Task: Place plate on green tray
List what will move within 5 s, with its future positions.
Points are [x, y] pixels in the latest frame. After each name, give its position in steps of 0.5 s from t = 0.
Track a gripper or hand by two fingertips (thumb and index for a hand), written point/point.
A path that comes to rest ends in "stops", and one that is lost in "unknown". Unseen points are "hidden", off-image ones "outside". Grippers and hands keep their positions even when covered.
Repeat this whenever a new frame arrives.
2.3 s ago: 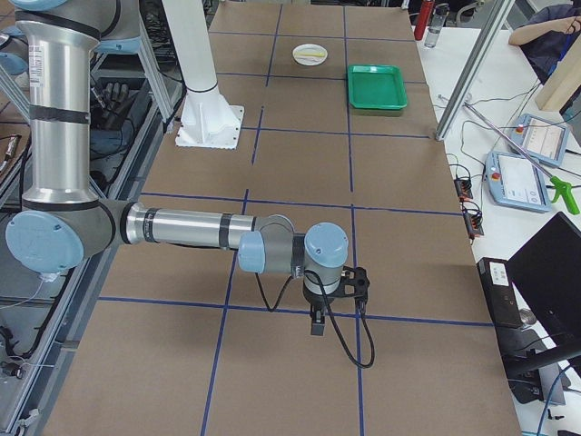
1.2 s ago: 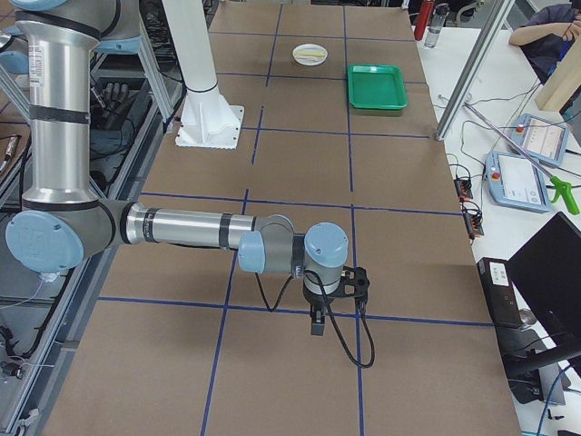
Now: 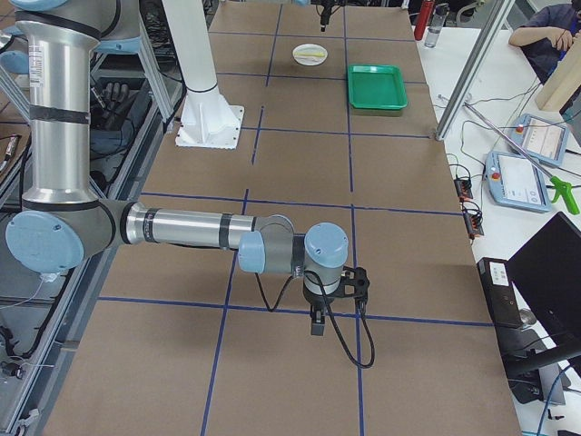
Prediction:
white plate with yellow utensil: [310, 54] [310, 54] [310, 54] [310, 54] [310, 54] [311, 53] [314, 49] [322, 44] [344, 45] [366, 57] [373, 68]
robot's left gripper: [324, 31]/[319, 37] [319, 37]/[315, 42] [318, 42]/[313, 47] [319, 45]/[314, 50] [318, 51]/[314, 54] [316, 53]/[315, 53] [314, 52]/[314, 52] [322, 39]/[322, 39] [350, 40]/[350, 40] [368, 51]/[368, 52] [371, 65]/[371, 65]

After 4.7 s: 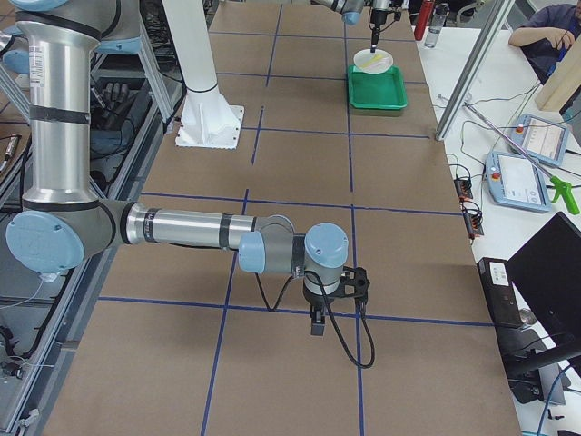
white plate with yellow utensil: [373, 61] [374, 72] [374, 82] [372, 87] stops
seated person's hand: [571, 36]/[567, 47] [571, 36]/[567, 47] [571, 36]/[567, 47] [571, 36]/[567, 47] [572, 34]/[569, 45] [573, 31]/[571, 41] [573, 28]/[573, 38] [573, 25]/[574, 35] stops
robot's left gripper: [370, 57]/[370, 57] [372, 69]/[372, 69] [372, 77]/[372, 77] [370, 78]/[369, 80] [366, 62]/[365, 67] [354, 39]/[353, 43] [336, 23]/[332, 27] [316, 11]/[312, 16] [303, 4]/[300, 9] stops

